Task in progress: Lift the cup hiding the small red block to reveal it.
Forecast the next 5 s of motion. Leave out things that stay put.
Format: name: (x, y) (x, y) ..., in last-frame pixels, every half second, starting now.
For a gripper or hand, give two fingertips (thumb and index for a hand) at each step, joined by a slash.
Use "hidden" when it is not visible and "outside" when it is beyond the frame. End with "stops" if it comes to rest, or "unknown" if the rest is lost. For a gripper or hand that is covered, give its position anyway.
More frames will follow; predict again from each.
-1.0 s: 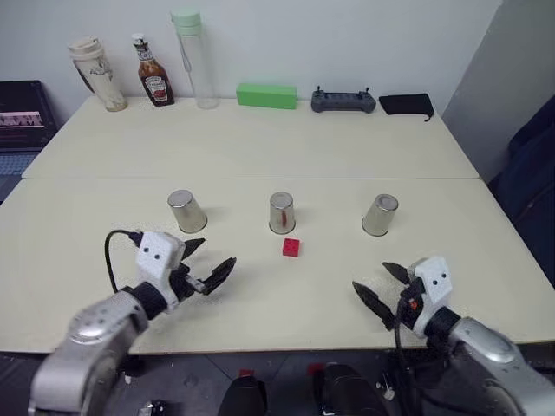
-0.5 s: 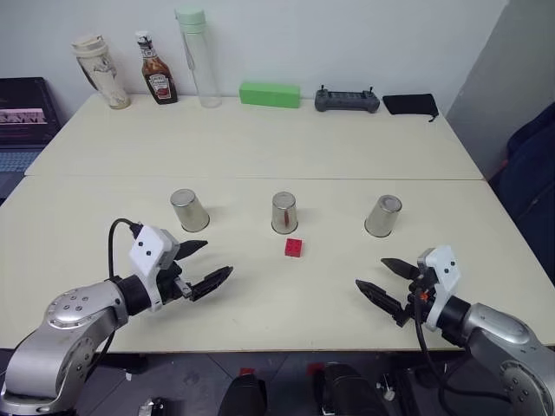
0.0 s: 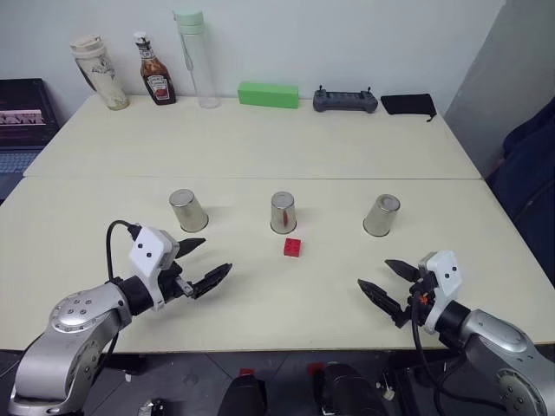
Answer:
steel cup: (283, 213) (283, 213) (287, 225) (291, 237) (291, 230) (288, 212) (259, 207) (213, 201) (208, 207) stops
steel cup: (188, 211) (188, 211) (188, 211) (188, 211) (188, 211) (188, 211) (228, 211) (289, 212) stops
left gripper: (206, 239)/(232, 264) (207, 238)/(233, 263) (208, 239)/(234, 263) (209, 240)/(234, 264) (210, 241)/(235, 265) (211, 241)/(236, 266) (212, 240)/(236, 266) (201, 241)/(228, 263) (174, 240)/(205, 257) (170, 230)/(204, 243) (187, 210)/(222, 218)
right gripper: (385, 261)/(358, 279) (389, 260)/(362, 278) (390, 259)/(362, 277) (390, 259)/(362, 276) (391, 260)/(362, 277) (390, 261)/(362, 278) (388, 260)/(360, 277) (383, 256)/(357, 276) (373, 252)/(348, 278) (368, 243)/(345, 275) (369, 232)/(345, 269)
hand on the left: outside (442, 156)/(430, 157) (386, 196)/(367, 196) (329, 236)/(304, 236) (304, 240)/(277, 240) (300, 223)/(275, 223) (270, 221)/(247, 217) (272, 199)/(253, 192) (389, 158)/(374, 156) (488, 154)/(476, 156) outside
hand on the right: outside outside outside outside outside (315, 198)/(308, 209) (218, 207)/(205, 203) (316, 174)/(307, 167) (409, 88)/(404, 71) (515, 118)/(518, 139) outside

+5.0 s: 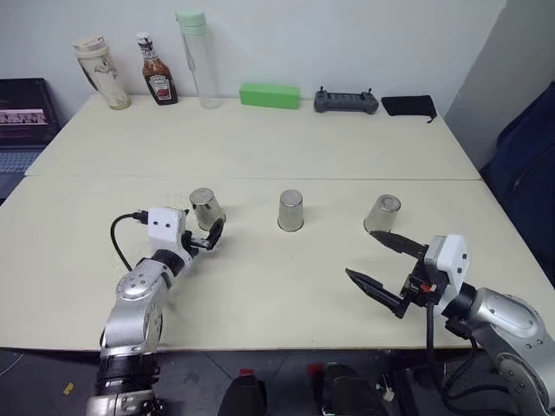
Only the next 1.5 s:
steel cup: (206, 210) (196, 210) (183, 210) (174, 212)
left gripper: (187, 210)/(222, 218) (177, 207)/(210, 212) (165, 208)/(197, 210) (154, 211)/(192, 212)

